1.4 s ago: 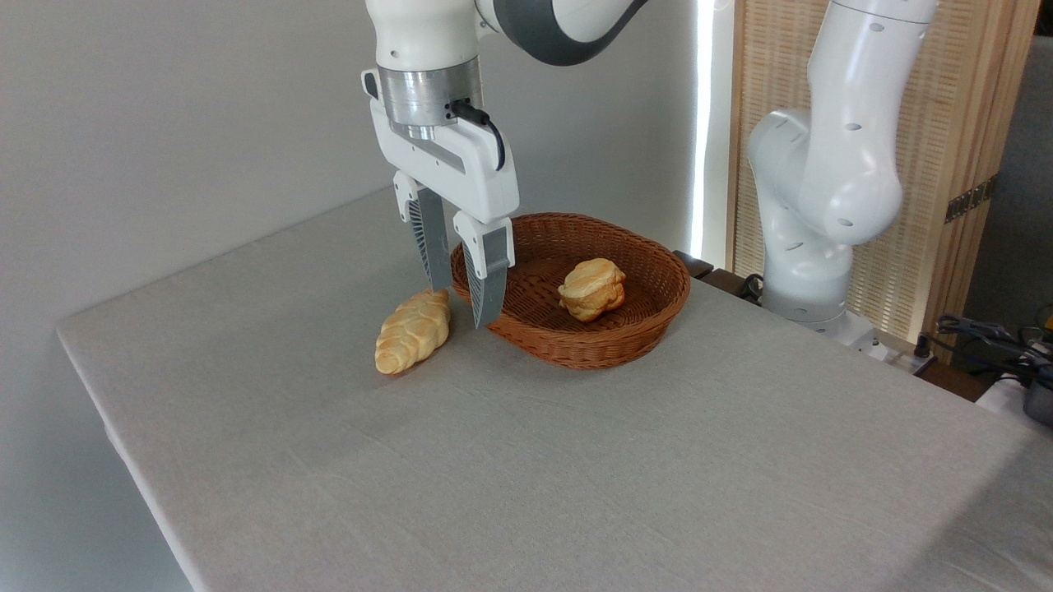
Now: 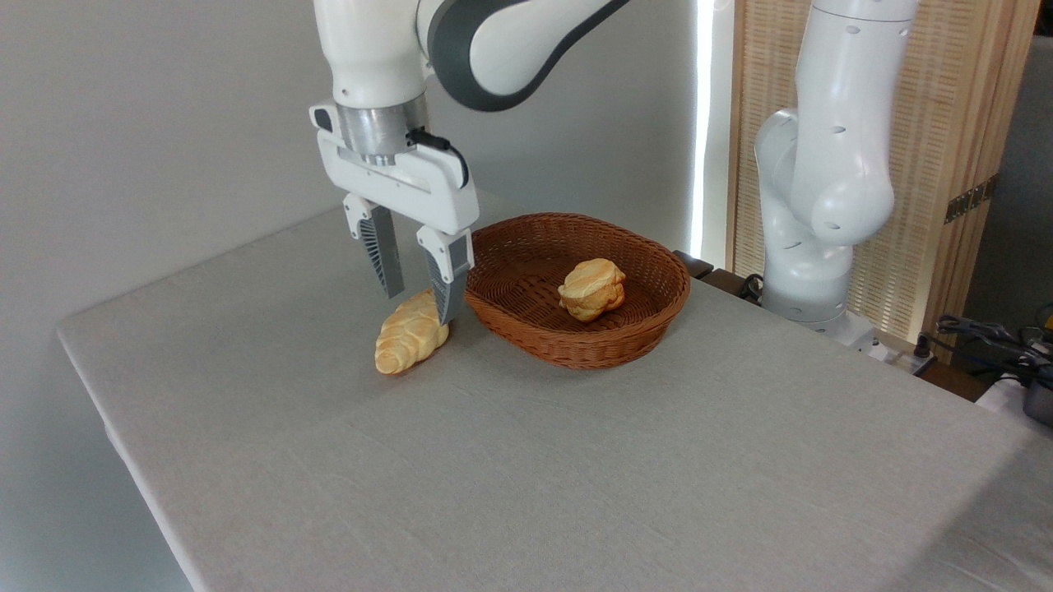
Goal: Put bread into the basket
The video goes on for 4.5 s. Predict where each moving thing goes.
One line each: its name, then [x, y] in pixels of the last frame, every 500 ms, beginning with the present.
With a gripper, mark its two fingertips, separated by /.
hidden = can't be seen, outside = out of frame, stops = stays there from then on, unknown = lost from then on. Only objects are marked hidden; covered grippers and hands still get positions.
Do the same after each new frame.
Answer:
long ridged croissant bread: [413, 332] [413, 332] [413, 333] [411, 334] [410, 333] [402, 327] [382, 307] [390, 287] [444, 280] [498, 274]
robot gripper: [393, 296]/[446, 324] [375, 316]/[427, 342] [376, 325]/[426, 349] [381, 329]/[425, 351] [386, 329]/[417, 346] [381, 323]/[406, 338] [360, 301]/[387, 319] [367, 273]/[398, 293] [421, 252]/[453, 274] [475, 232]/[509, 254]

